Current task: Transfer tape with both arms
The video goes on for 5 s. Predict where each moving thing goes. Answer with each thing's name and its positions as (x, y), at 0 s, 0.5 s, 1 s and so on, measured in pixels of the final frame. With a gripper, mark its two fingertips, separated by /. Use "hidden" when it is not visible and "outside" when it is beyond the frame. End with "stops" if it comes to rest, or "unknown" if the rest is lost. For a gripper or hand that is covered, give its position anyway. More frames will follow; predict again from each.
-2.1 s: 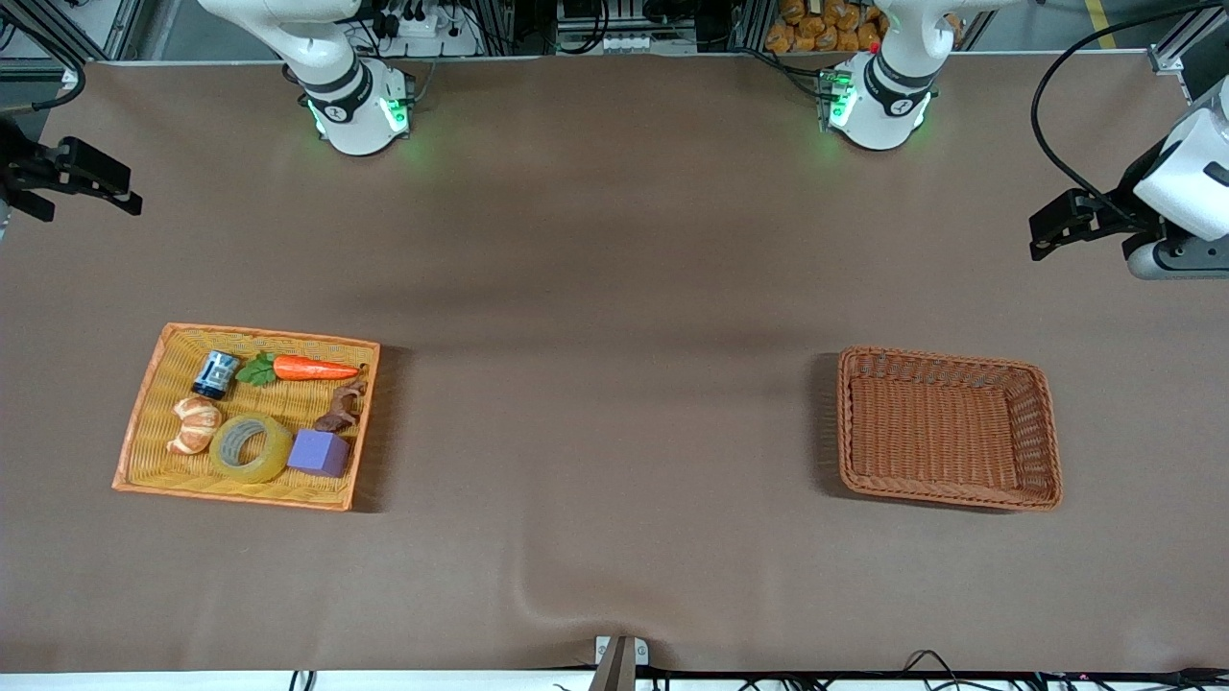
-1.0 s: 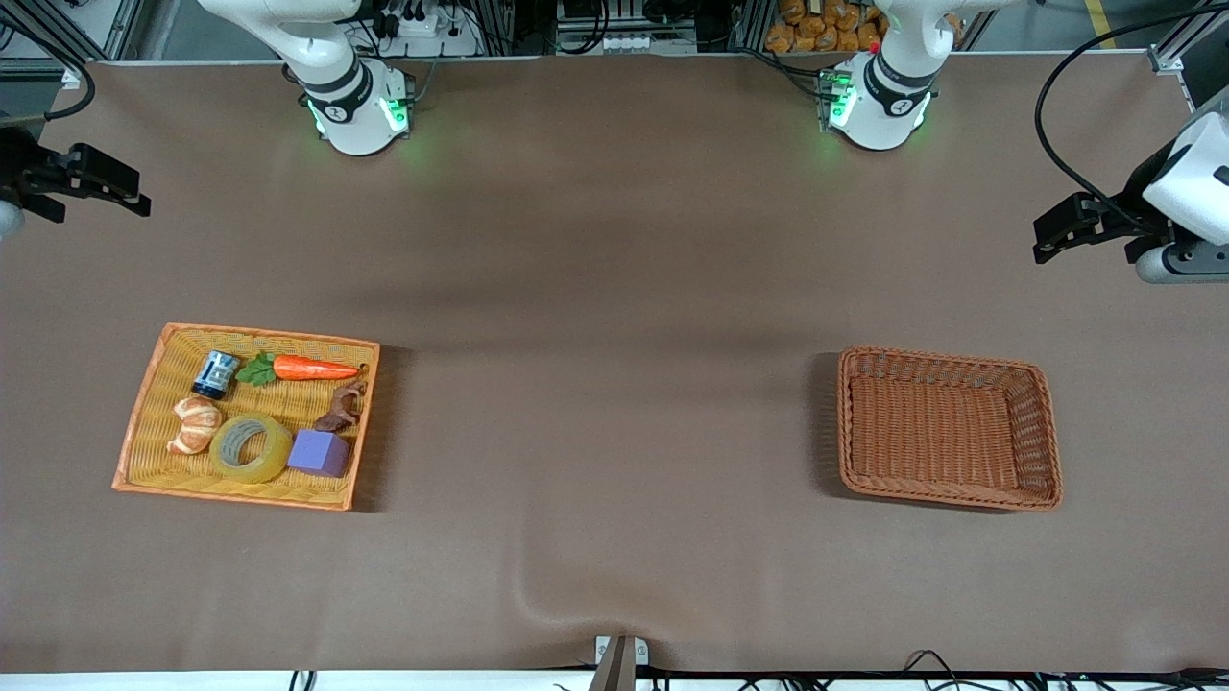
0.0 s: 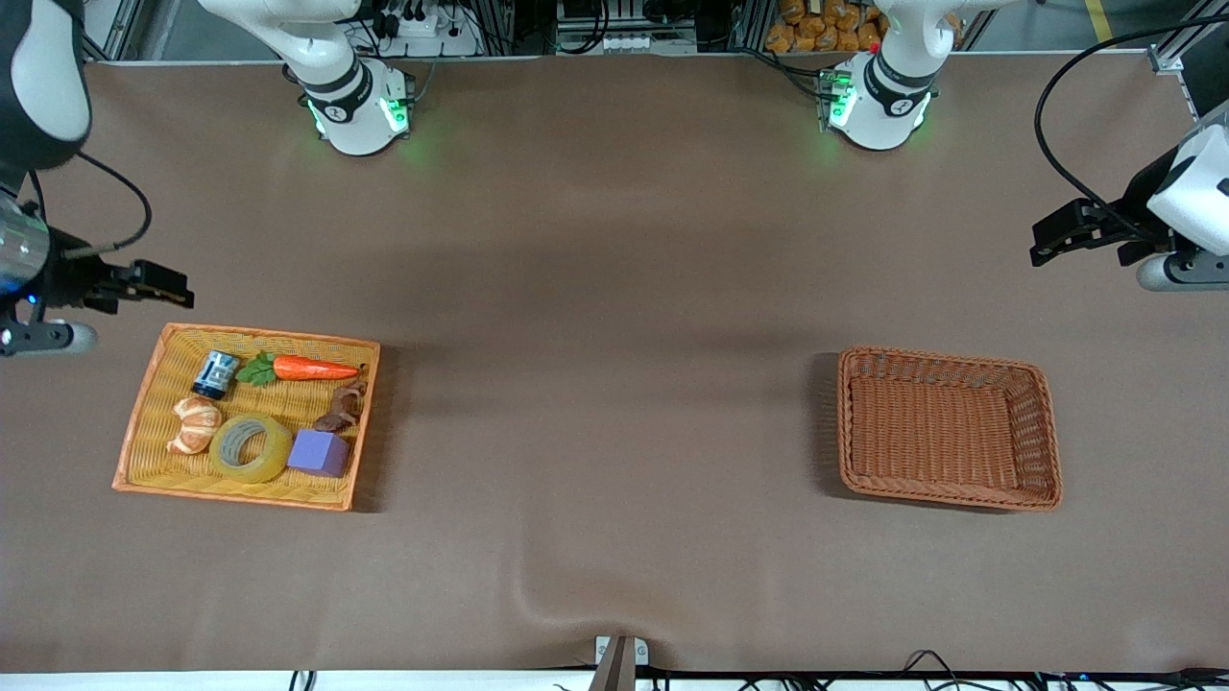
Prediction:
yellow tape roll: (250, 447) (250, 447) (250, 447) (250, 447) (254, 447) (271, 437) (360, 411) (448, 386) (504, 380) (559, 374) (613, 369)
robot's left gripper: (1036, 260)/(1116, 258) (1031, 263)/(1111, 262) (1028, 265)/(1107, 264) (1028, 265)/(1107, 264) (1029, 266)/(1107, 265) (1029, 267)/(1108, 266) (1029, 269)/(1108, 268) (1026, 275)/(1104, 274) (1009, 293)/(1084, 293) (968, 316)/(1040, 319) (914, 334)/(984, 343)
robot's right gripper: (119, 307)/(189, 302) (153, 390)/(212, 388) (180, 446)/(233, 439) (192, 452)/(241, 445) (218, 449)/(230, 448) (204, 438)/(216, 435) (236, 420)/(249, 416) (401, 393)/(414, 390) (513, 379)/(525, 378) (574, 363)/(593, 362) (517, 376)/(569, 378)

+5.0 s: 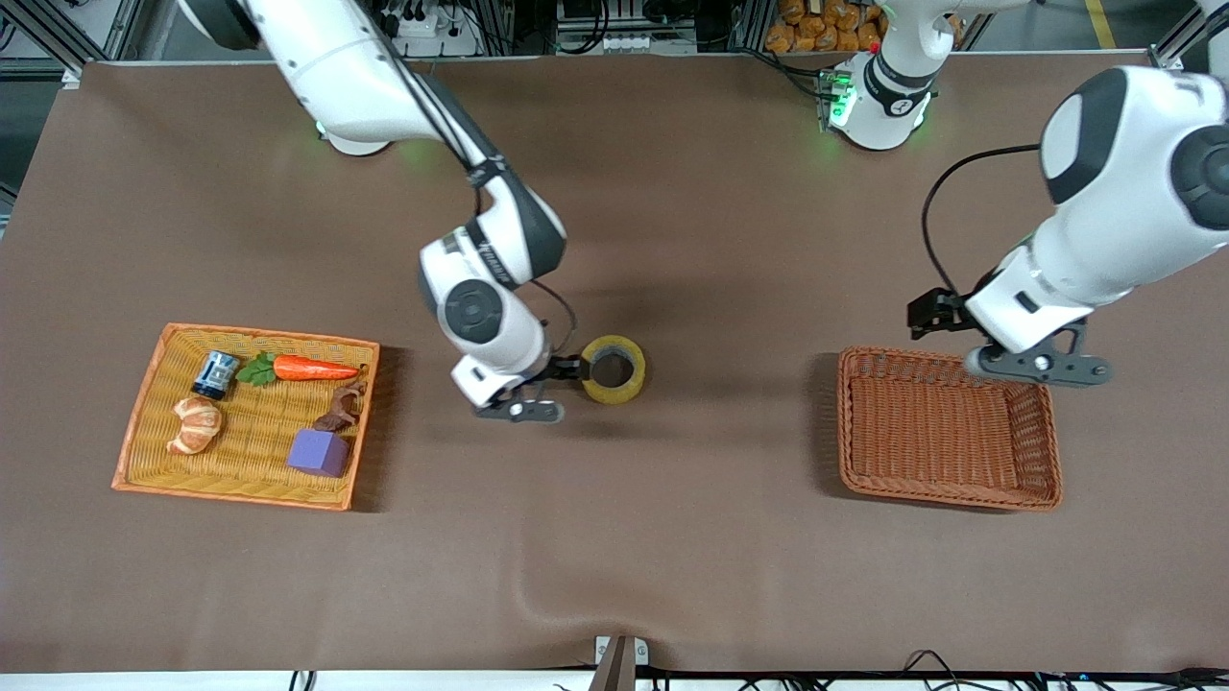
yellow tape roll: (613, 369) (613, 369) (613, 369) (613, 369) (613, 369) (613, 369) (611, 370) (697, 395) (807, 427) (908, 427) (945, 422)
robot's left gripper: (917, 334)/(987, 342) (819, 346)/(883, 355) (666, 326)/(724, 319) (617, 338)/(667, 326) (610, 352)/(659, 340) (621, 362)/(652, 355) (630, 360)/(641, 358) (662, 392)/(674, 388) (835, 421)/(849, 417) (949, 429)/(963, 429) (977, 425)/(991, 427)
robot's right gripper: (523, 375)/(573, 377) (355, 385)/(413, 383) (210, 324)/(276, 315) (99, 276)/(175, 270) (104, 263)/(178, 270) (101, 262)/(173, 271) (93, 260)/(166, 267) (97, 258)/(171, 263) (96, 260)/(170, 266) (100, 262)/(174, 266) (117, 263)/(192, 265)

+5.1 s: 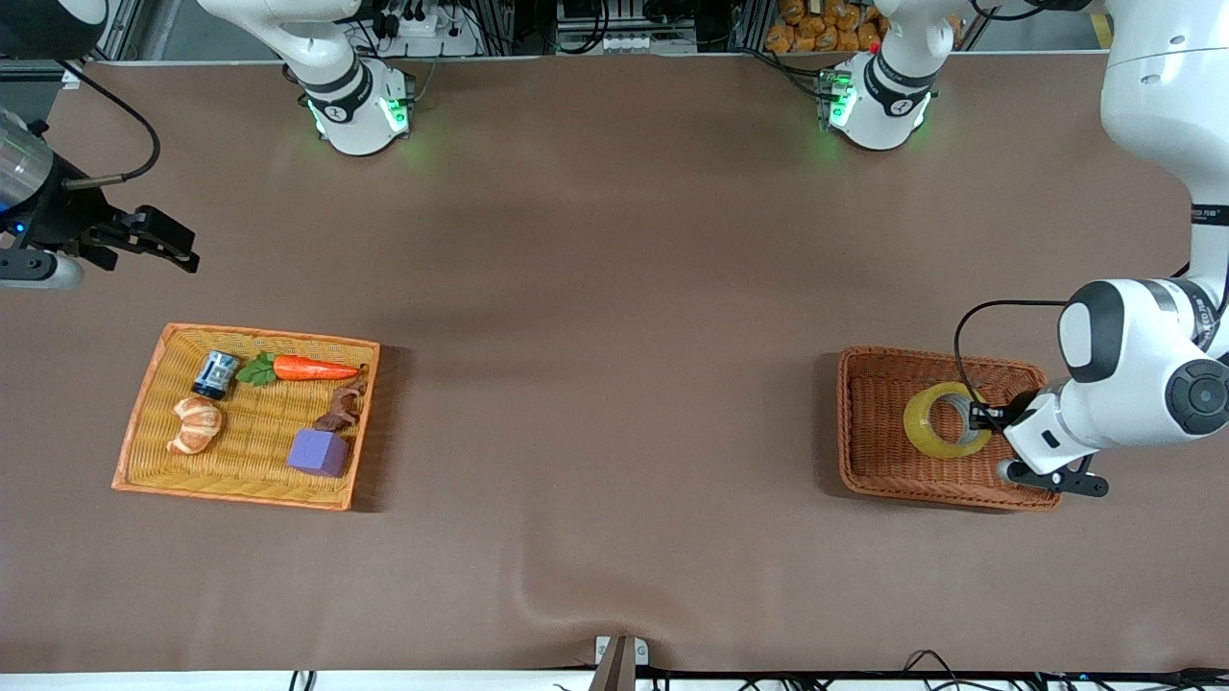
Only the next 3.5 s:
robot's left gripper: (975, 424)/(988, 427) (981, 426)/(1024, 435) (1063, 403)/(1148, 417) (1094, 303)/(1189, 316) (1104, 226)/(1200, 237) (1093, 229)/(1184, 233) (1090, 222)/(1180, 225) (1085, 224)/(1174, 229)

